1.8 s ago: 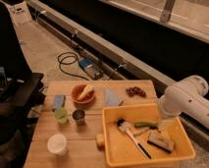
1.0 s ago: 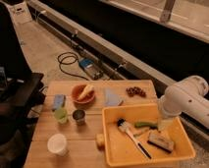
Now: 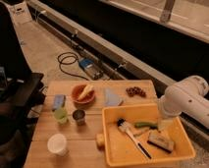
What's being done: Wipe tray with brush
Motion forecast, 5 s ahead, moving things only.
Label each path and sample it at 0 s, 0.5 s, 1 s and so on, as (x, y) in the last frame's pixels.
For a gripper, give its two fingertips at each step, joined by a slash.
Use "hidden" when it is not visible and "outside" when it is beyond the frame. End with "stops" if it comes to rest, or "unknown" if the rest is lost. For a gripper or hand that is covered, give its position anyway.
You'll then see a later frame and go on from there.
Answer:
robot's right gripper: (160, 128)/(154, 103) (160, 129)/(154, 103) (154, 130)/(148, 105) (144, 144)/(138, 118) (140, 151)/(133, 124) (137, 149)/(133, 123) (130, 147)/(131, 123) (132, 147)/(134, 123) (138, 145)/(143, 124) (136, 148)/(141, 127) (134, 153)/(138, 131)

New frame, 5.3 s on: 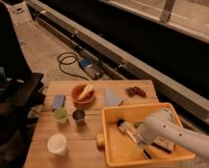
white dish brush with black bristles: (133, 137) (133, 137) (129, 142) (126, 139) (130, 132) (138, 129) (145, 129) (141, 131) (138, 131) (137, 131) (135, 130)
robot's right gripper: (132, 155)/(136, 133) (130, 149)/(133, 140) (132, 143)/(132, 142) (129, 138)/(129, 136) (133, 130)/(133, 129) (137, 127)/(137, 125) (147, 124)/(147, 123) (142, 122)/(143, 121) (141, 132)/(141, 130) (147, 126)/(147, 124) (136, 127)/(136, 126)

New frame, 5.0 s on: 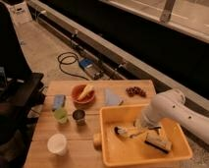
white dish brush with black bristles: (135, 130) (143, 132) (149, 129) (145, 132) (139, 137) (143, 133) (142, 131) (135, 135) (143, 132) (147, 131) (136, 131)
robot's right gripper: (136, 127)/(136, 126) (141, 131)/(141, 129) (150, 127)/(151, 125) (141, 130)/(141, 129) (139, 135)/(139, 133) (151, 129)/(151, 127) (144, 128)/(144, 126) (132, 136)/(132, 134) (140, 133)/(140, 132) (150, 128)/(150, 127) (137, 129)/(137, 127)

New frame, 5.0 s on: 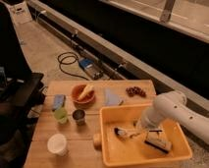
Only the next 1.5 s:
white dish brush with black bristles: (136, 131) (135, 134) (144, 132) (145, 131)
robot's right gripper: (137, 129)/(137, 127) (132, 131)/(132, 130) (147, 131)/(147, 129) (147, 128)/(147, 126)

